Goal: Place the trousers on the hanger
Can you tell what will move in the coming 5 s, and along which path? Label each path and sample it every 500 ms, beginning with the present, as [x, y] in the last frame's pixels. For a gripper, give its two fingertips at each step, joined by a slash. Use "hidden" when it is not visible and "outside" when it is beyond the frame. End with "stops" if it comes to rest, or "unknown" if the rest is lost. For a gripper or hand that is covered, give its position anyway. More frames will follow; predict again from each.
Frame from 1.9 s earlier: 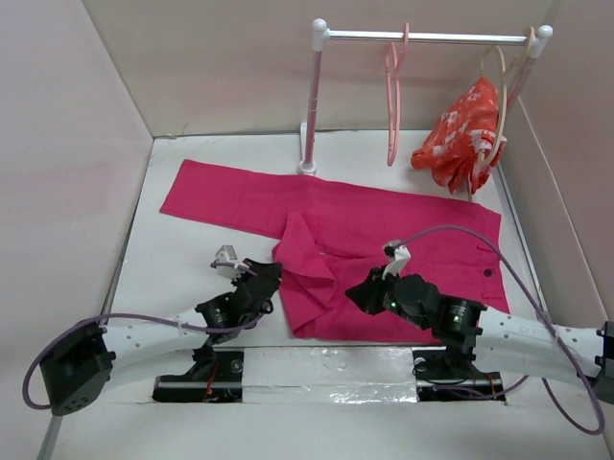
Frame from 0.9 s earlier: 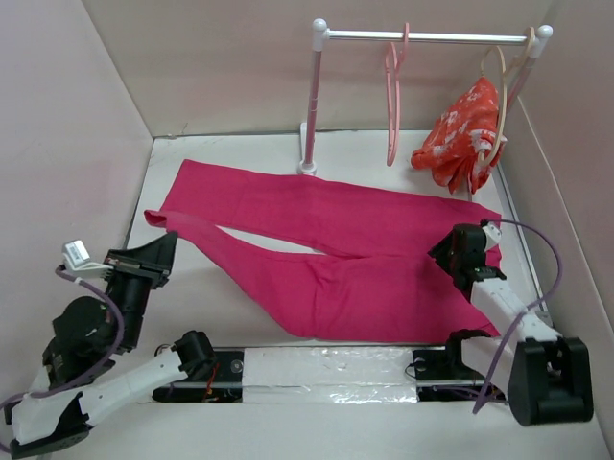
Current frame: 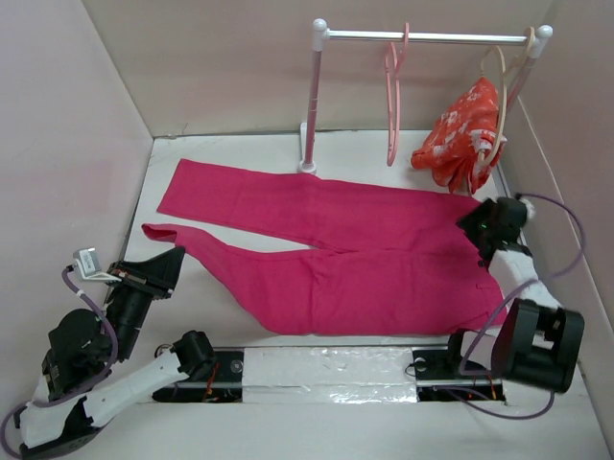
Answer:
magenta trousers: [340, 253] [340, 253] [328, 245] [328, 245] [328, 245] [328, 245] [336, 247] [343, 254] [342, 238] [344, 229] [344, 222]
robot's left gripper: [181, 246]/[183, 246] [185, 248]/[187, 247] [182, 247]/[184, 247] [182, 244]/[185, 244] [185, 243]/[188, 243] [182, 243]/[185, 243] [164, 240]/[166, 239] [174, 214]/[177, 211] [127, 195]/[129, 192] [132, 171]/[134, 168] [150, 148]/[153, 146]
robot's right gripper: [460, 219]/[471, 232] [478, 237]/[486, 251] [445, 218]/[446, 220] [467, 219]/[482, 236] [468, 270]/[475, 288] [471, 279]/[471, 279] [505, 262]/[505, 262] [520, 264]/[520, 264] [509, 248]/[509, 248] [503, 230]/[503, 230] [504, 218]/[504, 218]

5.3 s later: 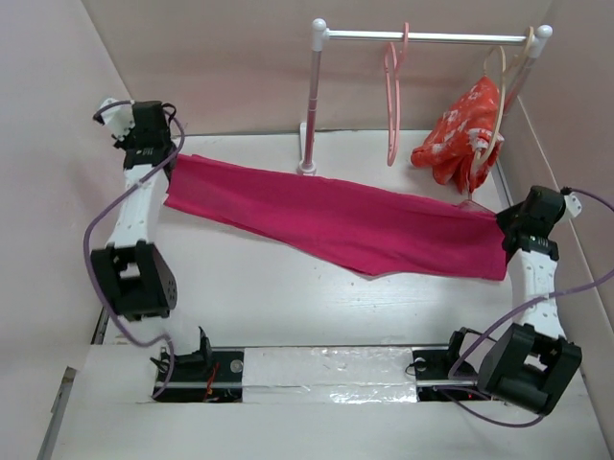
magenta trousers: [342, 220] [334, 219] [335, 221] [335, 221] [338, 221] [338, 221] [338, 221] [338, 221] [338, 221] [337, 222] [330, 237]
robot's left gripper: [138, 148]/[141, 146] [99, 183]/[101, 179] [132, 181]/[134, 178] [144, 158]/[146, 155] [167, 151]/[169, 149] [167, 157]/[185, 142] [163, 198]/[182, 178] [185, 228]/[201, 210] [188, 221]/[199, 208] [193, 214]/[195, 211] [176, 256]/[178, 253]
robot's right gripper: [506, 215]/[506, 215] [499, 218]/[499, 218] [500, 221]/[500, 221] [494, 219]/[494, 219] [485, 208]/[485, 208] [482, 190]/[494, 206] [459, 228]/[459, 228] [437, 253]/[447, 262] [434, 264]/[440, 271] [444, 260]/[444, 260] [451, 263]/[451, 263]

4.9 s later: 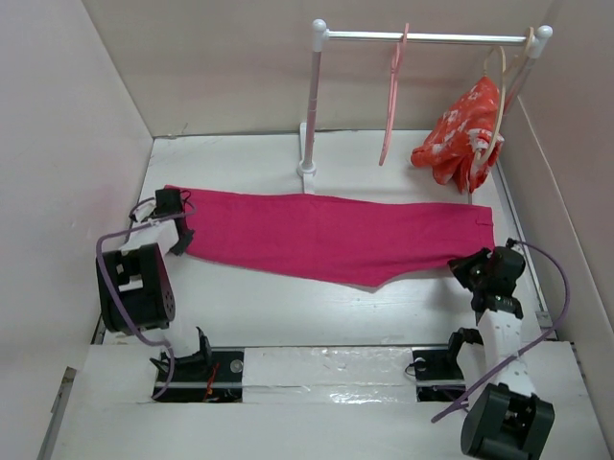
magenta trousers: [332, 235] [317, 249] [317, 249] [315, 249] [304, 255] [313, 250] [309, 244] [296, 244] [291, 242] [280, 255] [271, 263]
robot's left gripper: [180, 250]/[182, 247] [153, 252]/[168, 231] [258, 210]/[263, 207] [300, 264]/[304, 264] [289, 282]/[292, 281] [323, 289]/[326, 289] [344, 292]/[347, 292] [345, 297]/[348, 297] [305, 288]/[337, 286] [226, 251]/[232, 247] [213, 245]/[223, 239]
robot's right gripper: [451, 261]/[451, 261] [446, 261]/[460, 283] [469, 258]/[477, 278] [463, 241]/[463, 241] [436, 223]/[436, 223] [424, 197]/[424, 197] [357, 205]/[357, 205] [322, 158]/[322, 158] [302, 157]/[302, 157] [235, 186]/[235, 186] [231, 241]/[249, 235]

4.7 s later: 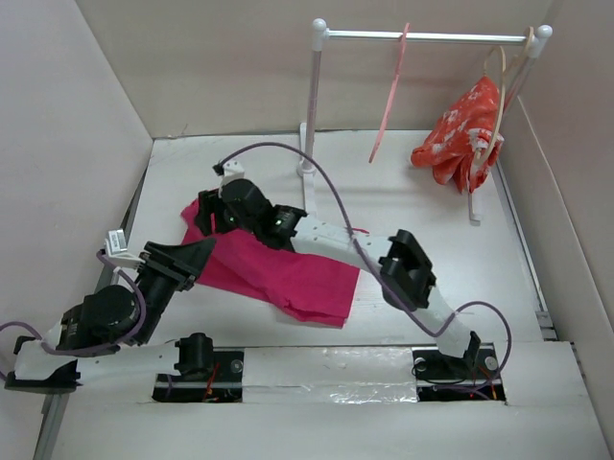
magenta trousers: [272, 263] [270, 263] [269, 263] [281, 260] [299, 256] stops
pink plastic hanger: [391, 94] [391, 94] [390, 94] [390, 94] [390, 94] [390, 94] [390, 94] [390, 94] [387, 93] [394, 84] [406, 132]
robot's left gripper: [209, 243]/[215, 238] [238, 247]/[252, 242] [304, 247]/[322, 245] [249, 241]/[264, 231] [239, 258]/[251, 247] [294, 249]/[304, 247] [291, 264]/[302, 262] [315, 228]/[318, 228] [308, 235]/[319, 237] stops
robot's right gripper: [197, 219]/[217, 212] [291, 232]/[291, 232] [348, 293]/[362, 295] [355, 284]/[355, 284] [380, 264]/[393, 266] [369, 220]/[369, 220] [374, 220]/[374, 220] [397, 127]/[405, 129] [367, 114]/[385, 118] [390, 121]/[390, 122] [410, 155]/[410, 155]

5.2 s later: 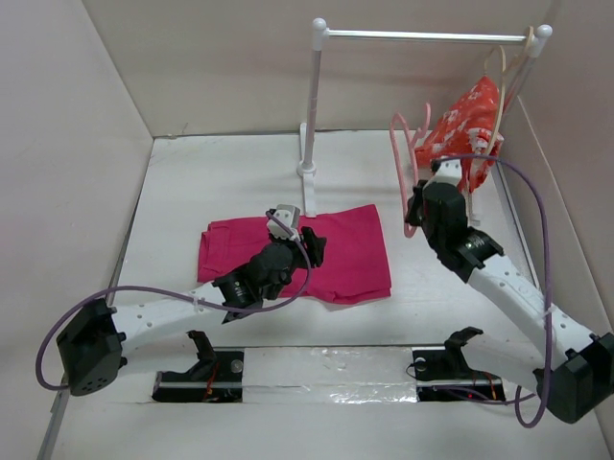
magenta trousers: [299, 256] [299, 256] [299, 256] [299, 256] [299, 256] [299, 256] [299, 256] [311, 254] [349, 252] [350, 255] [346, 257]
pink plastic hanger: [408, 169] [397, 213] [397, 215] [394, 219] [383, 233] [380, 244] [379, 248] [365, 250] [349, 256] [342, 258] [341, 254]
robot's left gripper: [307, 235]/[324, 237] [372, 188]/[398, 194] [406, 184]/[430, 190] [403, 187]/[407, 188] [380, 209]/[384, 209] [371, 227]/[375, 226] [366, 235]/[369, 233] [344, 241]/[347, 240] [327, 247]/[330, 247] [323, 243]/[327, 244] [336, 234]/[340, 235]
robot's right gripper: [411, 199]/[411, 199] [404, 244]/[405, 244] [402, 244]/[402, 244] [404, 245]/[404, 245] [394, 243]/[417, 245] [395, 248]/[399, 249] [373, 247]/[383, 248] [393, 240]/[393, 240] [430, 238]/[430, 238] [433, 241]/[433, 241] [430, 245]/[430, 245]

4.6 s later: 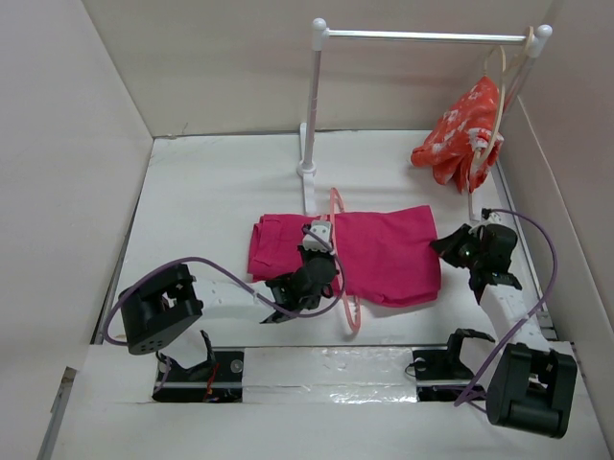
magenta trousers: [349, 255] [346, 257] [344, 259] [345, 258] [345, 257] [351, 239] [368, 196] [390, 156] [391, 148] [393, 142] [379, 134]
pink plastic hanger: [342, 258] [341, 254] [342, 249] [344, 243] [342, 236] [353, 213] [377, 164] [395, 112] [397, 100] [399, 94] [393, 95]
robot's left gripper: [326, 241]/[331, 241] [336, 235]/[340, 236] [341, 223]/[345, 224] [340, 225]/[345, 226] [340, 219]/[344, 219] [300, 177]/[334, 181] [266, 210]/[299, 209] [267, 214]/[298, 213] stops
robot's right gripper: [432, 242]/[432, 242] [430, 245]/[430, 245] [380, 239]/[392, 239] [327, 266]/[336, 266] [320, 260]/[322, 260] [329, 243]/[330, 244] [361, 161]/[363, 163] [374, 120]/[375, 122] [379, 104]/[381, 107] [385, 102]/[386, 105] [404, 103]/[420, 116]

